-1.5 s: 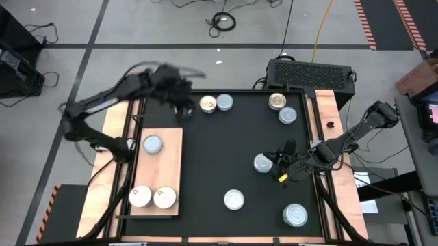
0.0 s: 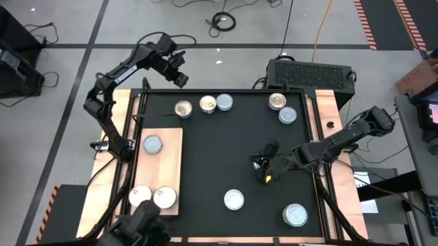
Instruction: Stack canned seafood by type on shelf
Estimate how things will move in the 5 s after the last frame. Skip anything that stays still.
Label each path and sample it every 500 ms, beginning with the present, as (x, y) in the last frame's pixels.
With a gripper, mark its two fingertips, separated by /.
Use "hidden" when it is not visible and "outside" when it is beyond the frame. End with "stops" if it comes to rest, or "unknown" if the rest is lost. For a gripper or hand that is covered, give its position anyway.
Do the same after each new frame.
gold pull-tab can: (208, 105) (208, 105) (208, 105) (208, 105) (208, 105) (208, 105) (208, 106) (210, 114) (208, 135) (210, 146) (210, 146)
left gripper: (185, 82)/(180, 87) (181, 92)/(177, 96) (177, 101)/(175, 105) (174, 109)/(172, 112) (173, 109)/(172, 112) (173, 109)/(172, 112) (173, 109)/(172, 112) (174, 112)/(173, 116) (176, 126)/(174, 132) (178, 141)/(183, 156) (190, 145)/(203, 161)
right gripper: (250, 161)/(253, 156) (233, 140)/(239, 137) (215, 118)/(224, 117) (202, 100)/(213, 101) (209, 96)/(219, 100) (206, 103)/(215, 107) (206, 103)/(214, 107) (207, 109)/(215, 112) (204, 129)/(213, 133) (205, 141)/(214, 145) (205, 141)/(214, 145)

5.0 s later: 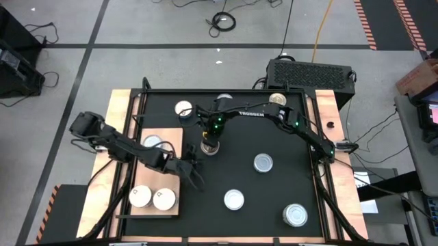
left gripper: (190, 145)/(203, 161) (192, 142)/(206, 159) (194, 138)/(209, 156) (196, 135)/(211, 153) (196, 135)/(211, 152) (196, 134)/(211, 151) (199, 133)/(214, 152) (201, 135)/(213, 152) (204, 134)/(213, 151) (205, 133)/(212, 150) (203, 133)/(210, 148)
right gripper: (205, 141)/(214, 145) (206, 141)/(214, 145) (206, 141)/(215, 144) (206, 141)/(215, 144) (212, 138)/(221, 141) (229, 139)/(237, 143) (252, 144)/(259, 150) stops

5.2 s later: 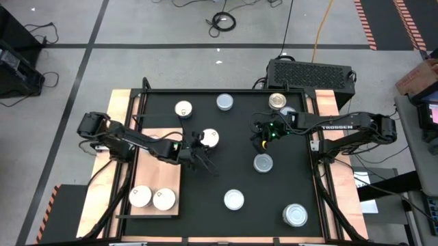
gold pull-tab can: (209, 139) (195, 146) (180, 153) (170, 158) stops
left gripper: (202, 133)/(209, 148) (187, 138)/(194, 155) (171, 144)/(179, 162) (161, 148)/(170, 167) (159, 150)/(168, 168) (159, 150)/(167, 169) (161, 147)/(168, 168) (162, 143)/(169, 165) (162, 139)/(171, 161) (163, 126)/(168, 145) (166, 136)/(166, 149)

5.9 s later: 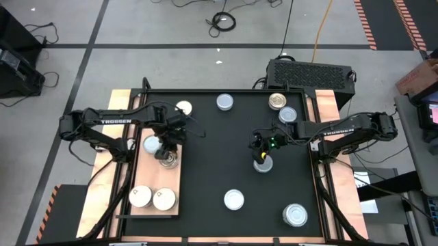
gold pull-tab can: (168, 159) (162, 165) (159, 169) (157, 173) (157, 173) (157, 173) (150, 175) (148, 175) stops
left gripper: (172, 153)/(162, 156) (164, 157)/(154, 159) (160, 161)/(150, 162) (155, 164)/(146, 165) (159, 170)/(150, 170) (162, 175)/(152, 174) (156, 178)/(148, 177) (155, 177)/(147, 175) (155, 174)/(148, 173) (155, 172)/(148, 171) (171, 132)/(163, 133)

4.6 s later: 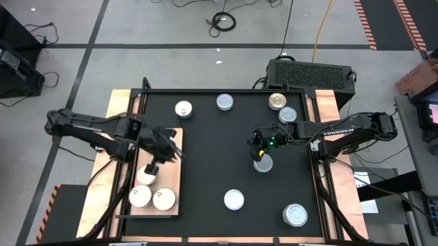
left gripper: (155, 172)/(148, 170) (176, 119)/(168, 120) (184, 89)/(176, 91) (184, 93)/(177, 94) (188, 101)/(179, 103) (191, 108)/(181, 110) (194, 109)/(183, 113) (195, 110)/(183, 115) stops
right gripper: (251, 154)/(259, 161) (249, 156)/(258, 163) (250, 159)/(259, 165) (250, 159)/(259, 165) (249, 156)/(258, 163) (250, 148)/(258, 154) (248, 146)/(255, 153) (244, 138)/(250, 142) (240, 129)/(245, 132) (238, 124)/(242, 125) (238, 124)/(242, 126)

